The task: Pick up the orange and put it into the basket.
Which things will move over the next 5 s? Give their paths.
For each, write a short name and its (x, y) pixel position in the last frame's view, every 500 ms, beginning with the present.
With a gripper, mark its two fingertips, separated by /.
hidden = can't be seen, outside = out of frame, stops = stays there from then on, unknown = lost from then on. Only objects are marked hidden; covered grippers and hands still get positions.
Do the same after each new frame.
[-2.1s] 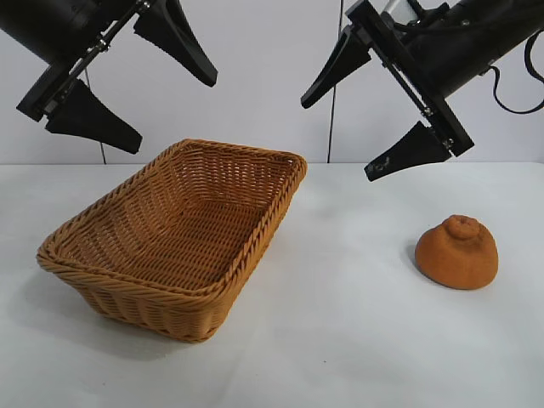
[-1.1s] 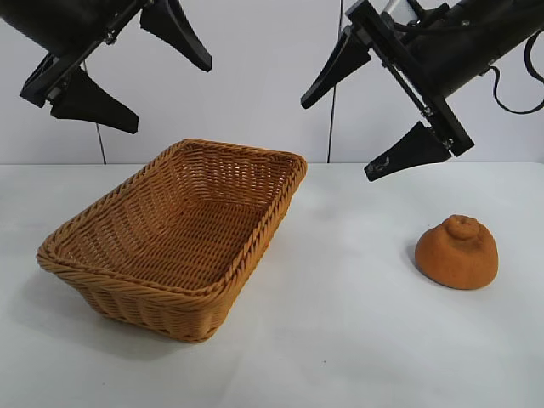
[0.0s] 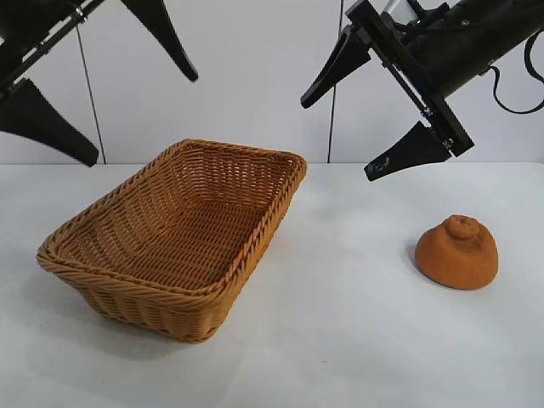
brown wicker basket: (173, 240) (173, 240) (173, 240) (177, 240) (194, 216) (206, 192) (225, 222) (236, 235) (236, 247) stops
robot's left gripper: (114, 155)/(179, 107) (70, 261)/(145, 214) (92, 300)/(152, 246) (112, 329)/(162, 281) (89, 299)/(96, 293) (107, 215)/(114, 211) (112, 219)/(119, 217) (128, 248)/(135, 246) (107, 244)/(159, 231) (18, 152)/(75, 149) outside/(18, 123)

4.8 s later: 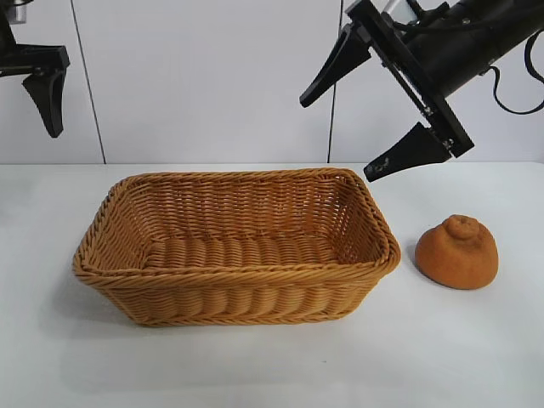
soft knobbed orange: (456, 253) (456, 253) (456, 253) (456, 253) (456, 253) (456, 253) (457, 253) (457, 253) (467, 205) (465, 146) (331, 134)
robot's left gripper: outside/(39, 139) outside outside stops
robot's right gripper: (314, 128)/(355, 172) (314, 128)/(355, 172) (314, 128)/(355, 172) (314, 103)/(353, 149) (404, 136)/(458, 150) (461, 144)/(520, 154) (451, 210)/(507, 219) (445, 259)/(494, 267) (474, 228)/(477, 228) (477, 142)/(480, 143) (328, 138)/(331, 139)

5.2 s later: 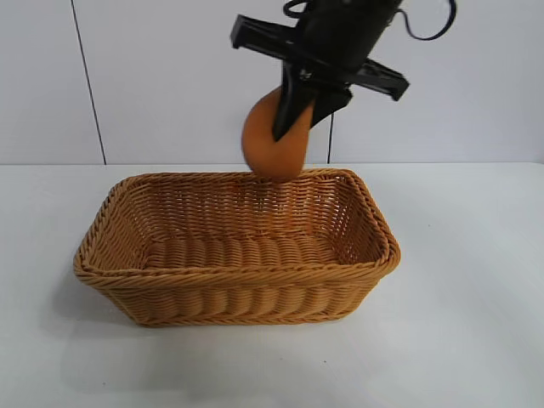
soft knobbed orange: (277, 134) (236, 215) (245, 246) stops
robot's right gripper: (281, 148)/(284, 149) (245, 234)/(248, 235) (233, 230)/(275, 232) (270, 169)/(317, 170) (360, 115)/(405, 116) (488, 117)/(535, 120) (532, 182)/outside outside outside stops

